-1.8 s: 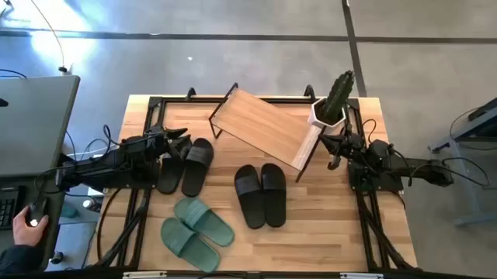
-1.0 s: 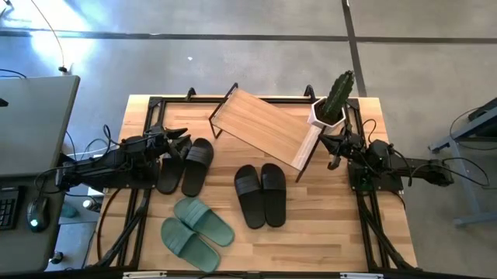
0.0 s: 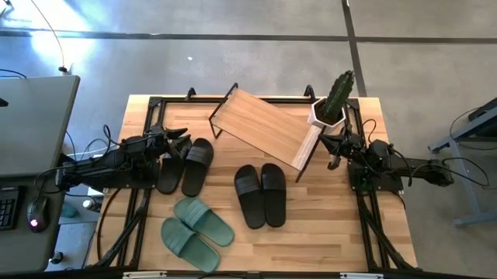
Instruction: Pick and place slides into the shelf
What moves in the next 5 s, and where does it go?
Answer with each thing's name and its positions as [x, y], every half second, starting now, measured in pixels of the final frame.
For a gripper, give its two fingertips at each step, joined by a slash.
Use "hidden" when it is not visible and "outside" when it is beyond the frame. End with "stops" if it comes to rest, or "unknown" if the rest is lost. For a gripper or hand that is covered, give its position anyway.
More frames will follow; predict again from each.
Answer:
robot's left gripper: [188, 130]/[192, 136] [192, 141]/[189, 142] [155, 130]/[145, 133] [133, 128]/[124, 138] [194, 138]/[196, 145] [181, 148]/[183, 155] [204, 161]/[202, 169] [196, 157]/[195, 165] [197, 151]/[197, 158] [202, 153]/[203, 158] [201, 157]/[201, 157]

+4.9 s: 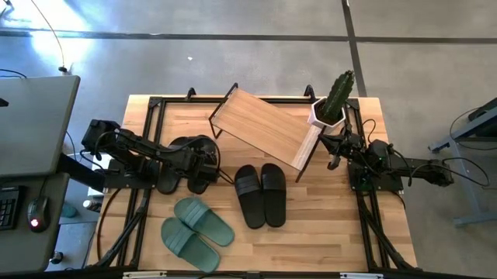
black slide sandal: [201, 164] [202, 179] [212, 170] [234, 133] [256, 114] [268, 120] [268, 127] stops
robot's left gripper: [202, 156]/[202, 156] [204, 166]/[204, 166] [215, 159]/[215, 159] [237, 111]/[237, 111] [265, 102]/[265, 102] [271, 106]/[271, 106] [273, 115]/[273, 115] [273, 117]/[273, 117] [272, 116]/[272, 117] [273, 115]/[272, 119] [269, 116]/[267, 123]

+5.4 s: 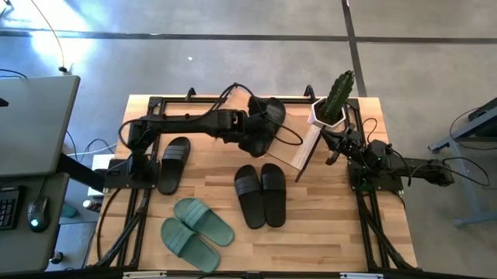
robot's left gripper: [263, 115]/[260, 125] [223, 129]/[221, 140] [206, 143]/[207, 152] [183, 152]/[184, 158] [177, 151]/[177, 160] [181, 153]/[179, 163] [183, 151]/[183, 162] [188, 161]/[193, 169] [181, 162]/[191, 163] [176, 159]/[186, 160] [180, 164]/[189, 161]

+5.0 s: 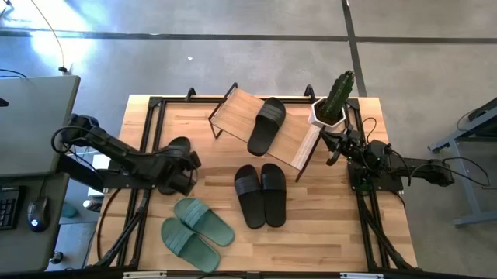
black slide sandal: [174, 165] [174, 163] [174, 163] [177, 159] [184, 157] [183, 135] [186, 110] [209, 91] [238, 96] [244, 107] [243, 110]
robot's left gripper: [180, 165]/[189, 161] [176, 159]/[185, 155] [180, 156]/[188, 151] [183, 150]/[187, 147] [189, 147]/[189, 147] [189, 133]/[189, 133] [193, 102]/[193, 102] [216, 82]/[216, 82] [253, 95]/[254, 95] [252, 100]/[252, 100] [255, 108]/[255, 108]

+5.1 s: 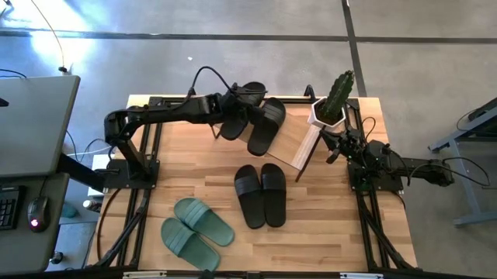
robot's left gripper: [255, 108]/[255, 108] [257, 110]/[257, 110] [257, 110]/[258, 111] [254, 112]/[258, 114] [256, 116]/[260, 118] [252, 110]/[256, 112] [255, 118]/[257, 122] [245, 118]/[246, 123] [238, 123]/[240, 128] stops
robot's right gripper: [320, 131]/[320, 131] [320, 131]/[320, 131] [320, 131]/[320, 131] [320, 131]/[320, 131] [320, 131]/[320, 131] [320, 131]/[320, 131] [319, 132]/[319, 132] [305, 136]/[305, 136] [280, 146]/[280, 146] [274, 152]/[274, 152] [273, 145]/[273, 145]

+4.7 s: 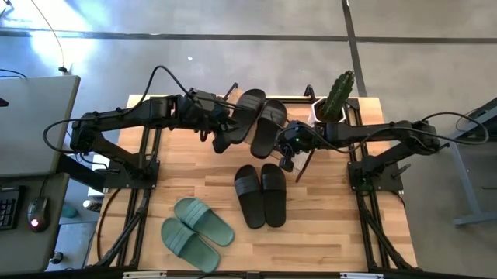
robot's left gripper: [237, 123]/[239, 128] [237, 123]/[239, 128] [237, 123]/[239, 128] [236, 128]/[237, 133] [225, 149]/[225, 154] [188, 177]/[188, 182] [166, 214]/[167, 219] [181, 246]/[184, 250] [178, 241]/[182, 244] [182, 246]/[186, 249] [181, 249]/[185, 253]
robot's right gripper: [274, 148]/[274, 148] [273, 145]/[273, 145] [274, 139]/[274, 139] [282, 140]/[282, 140] [304, 131]/[304, 131] [312, 140]/[312, 140] stops

